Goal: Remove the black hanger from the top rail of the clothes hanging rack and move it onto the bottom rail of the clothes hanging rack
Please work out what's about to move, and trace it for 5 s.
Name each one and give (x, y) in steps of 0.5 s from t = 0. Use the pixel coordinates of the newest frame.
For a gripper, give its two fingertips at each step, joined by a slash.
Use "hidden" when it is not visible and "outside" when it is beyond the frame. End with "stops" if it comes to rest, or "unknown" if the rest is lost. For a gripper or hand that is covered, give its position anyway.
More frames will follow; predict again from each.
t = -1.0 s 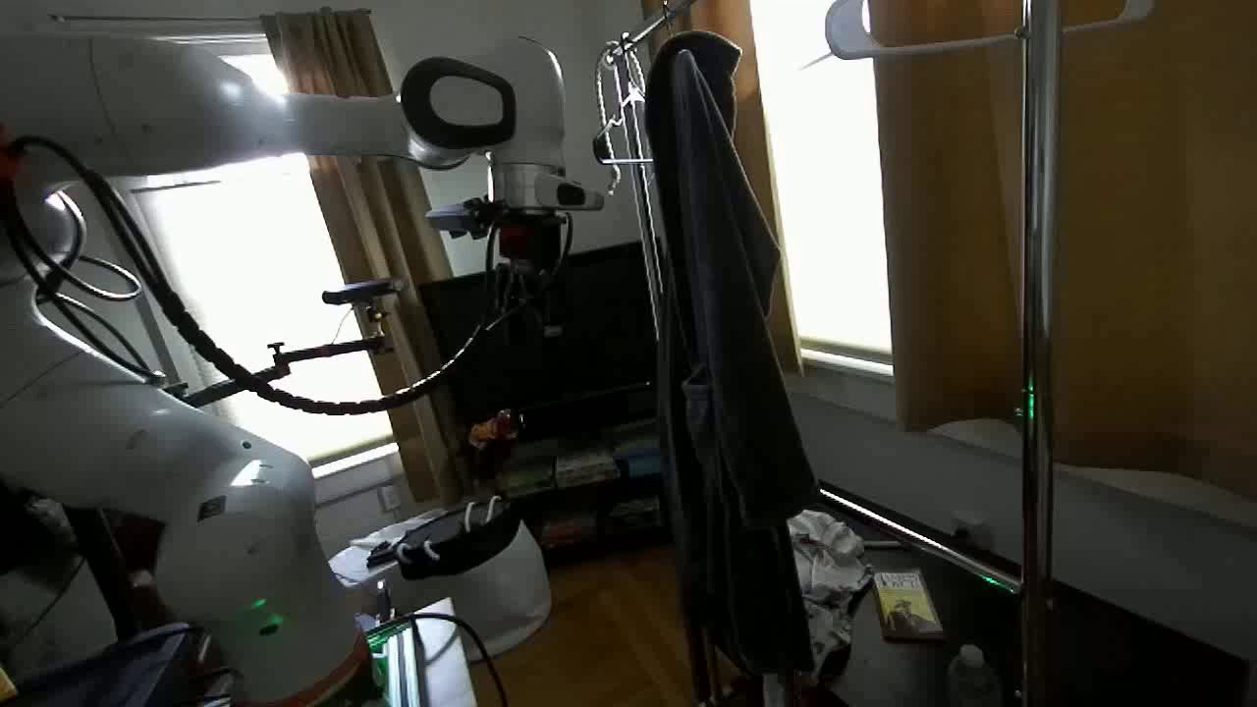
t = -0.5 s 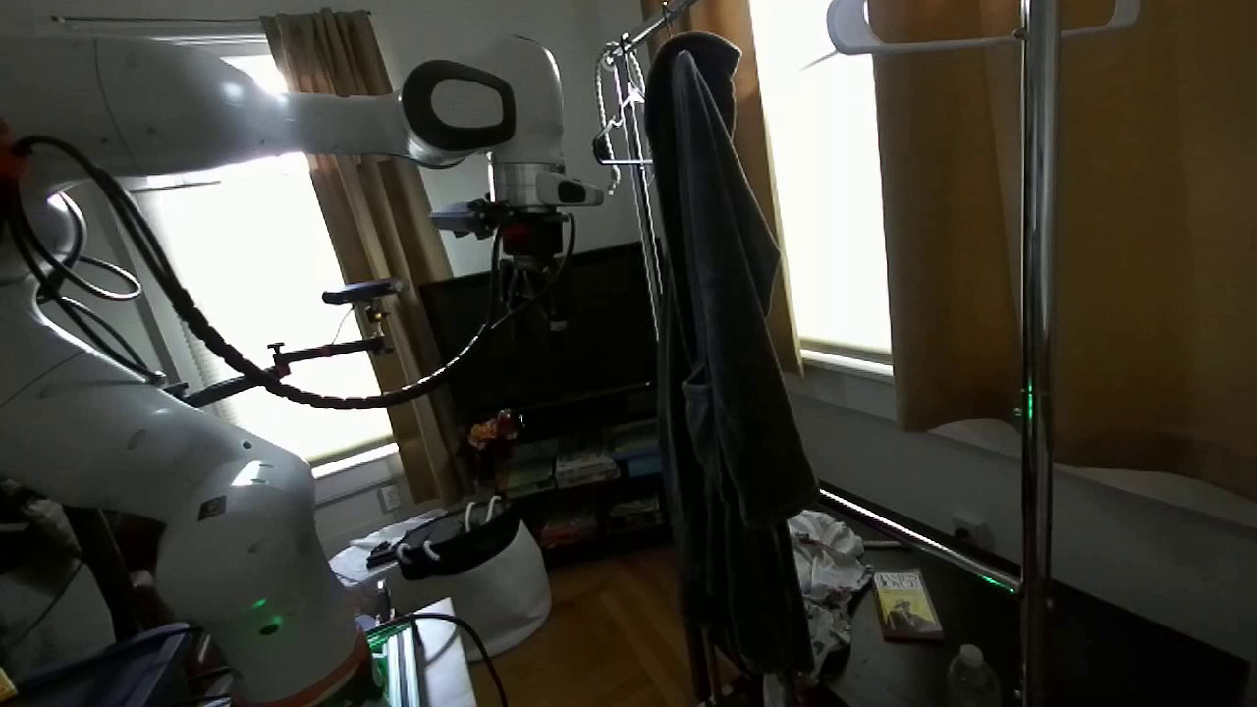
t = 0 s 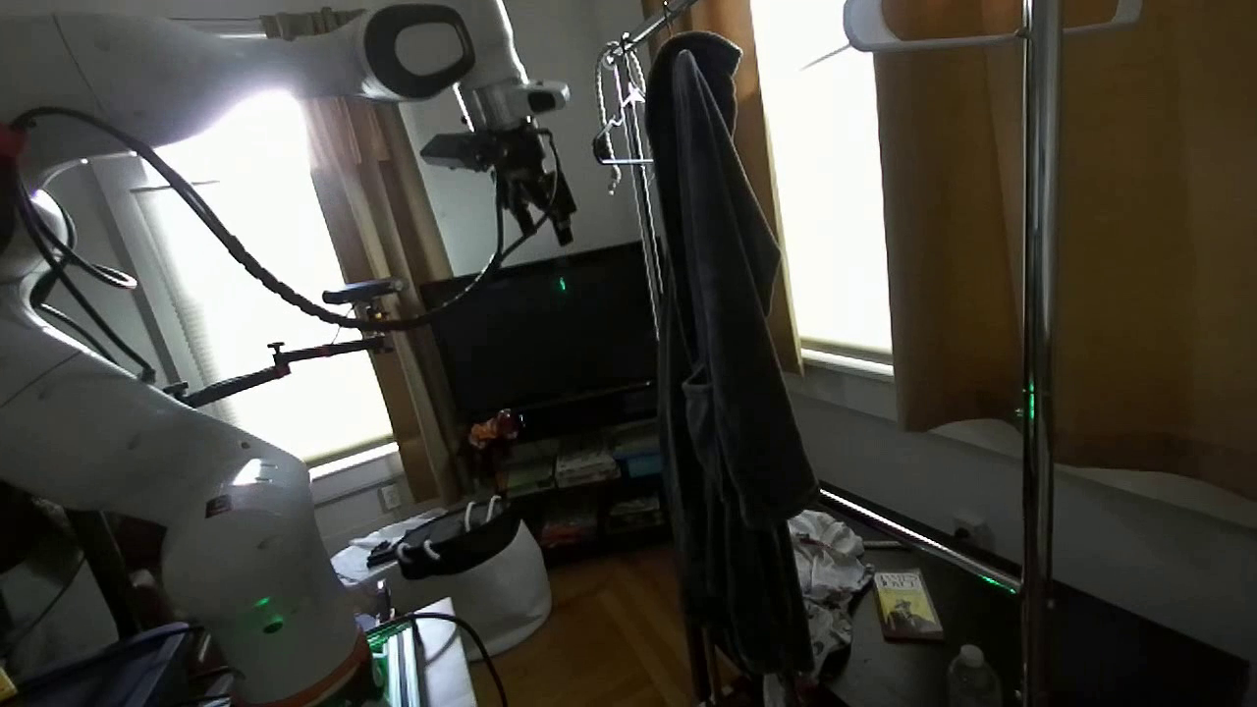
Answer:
black hanger: (640, 120) (640, 120) (640, 120) (640, 120) (640, 120) (636, 121) (632, 123) (621, 156) (599, 253) (600, 382) (630, 502)
gripper: (566, 251)/(532, 244) (584, 135)/(547, 137) (600, 142)/(563, 147) (617, 146)/(582, 153) (609, 153)/(598, 156) (603, 147)/(600, 147) (591, 136)/(587, 137) (567, 184)/(564, 184) (520, 286)/(516, 286) (504, 423)/(501, 421) (507, 505)/(505, 502)

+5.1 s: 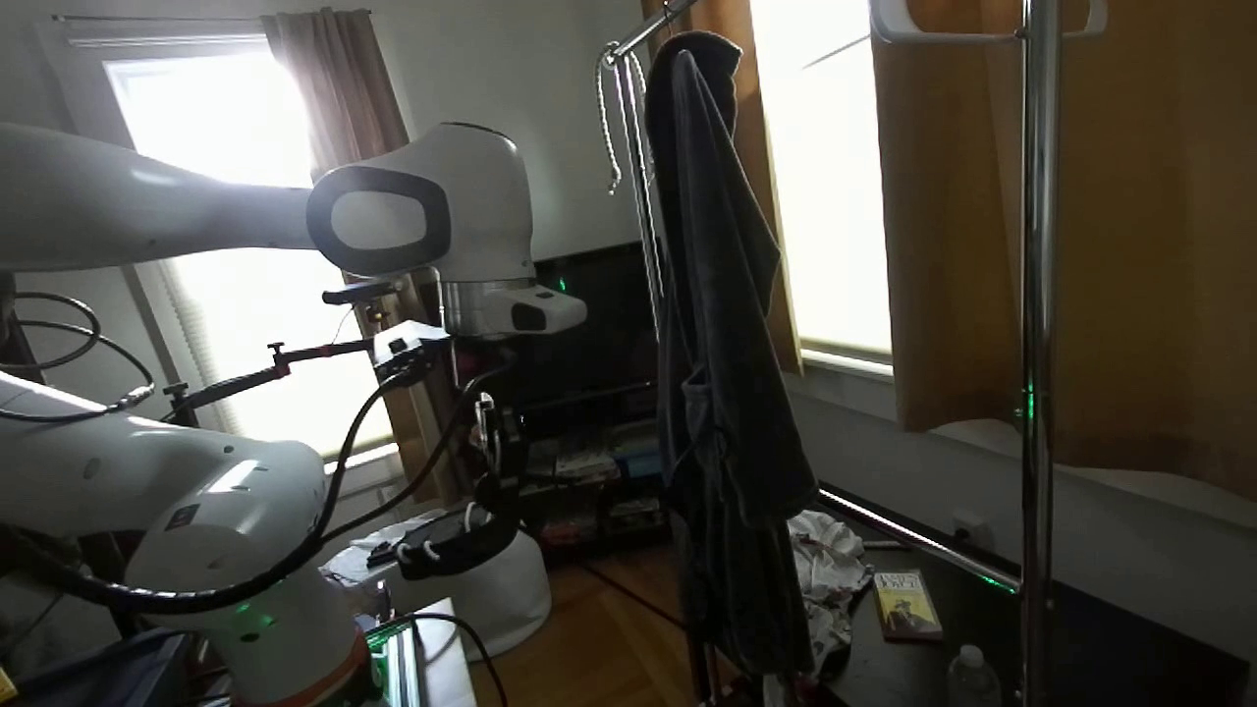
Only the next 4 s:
black hanger: (638, 534) (693, 547) (721, 544) (791, 574) (843, 604) (889, 609) (933, 643) (979, 635) (1019, 628)
gripper: (510, 506)/(508, 503) (573, 525)/(571, 522) (601, 524)/(600, 521) (674, 557)/(672, 552) (701, 577)/(699, 571) (768, 602)/(765, 597) (815, 646)/(811, 640) (837, 648)/(832, 642) (806, 656)/(776, 612)

